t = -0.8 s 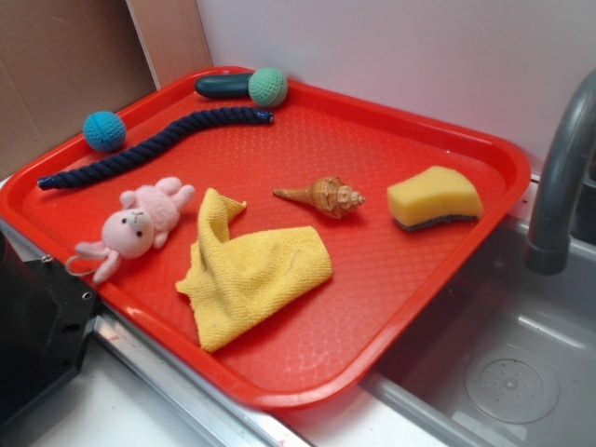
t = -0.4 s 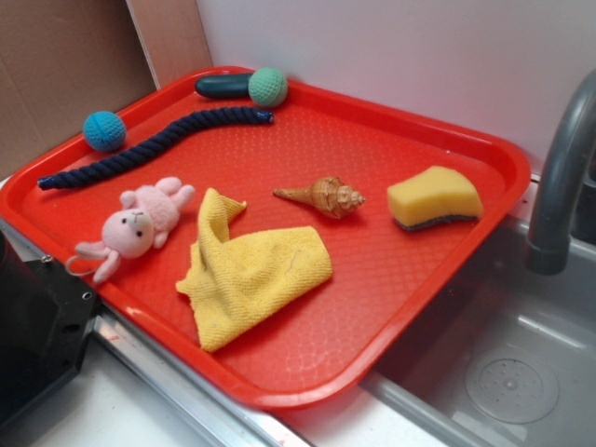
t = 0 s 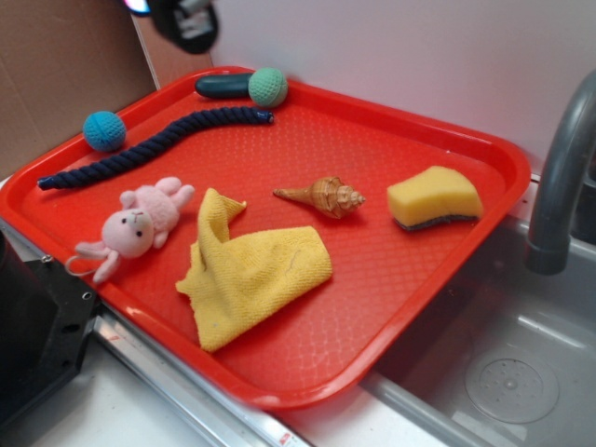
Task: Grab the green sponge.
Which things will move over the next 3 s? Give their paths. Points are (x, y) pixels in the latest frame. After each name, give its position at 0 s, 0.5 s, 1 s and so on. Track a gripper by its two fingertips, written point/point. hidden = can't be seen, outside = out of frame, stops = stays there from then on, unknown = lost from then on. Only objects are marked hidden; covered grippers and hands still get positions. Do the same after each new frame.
yellow sponge with green pad: (434, 198) (434, 198) (434, 198) (438, 205) (442, 212) (400, 205) (288, 127)
brown spiral seashell: (327, 197) (327, 197) (327, 197) (327, 197) (327, 197) (312, 192) (287, 187)
robot's right gripper: (171, 23)/(213, 51) (334, 105)/(375, 145) (397, 162)/(432, 198) (453, 198)/(478, 246) (458, 204)/(478, 257) (416, 215)/(431, 243) (302, 131)/(317, 147)

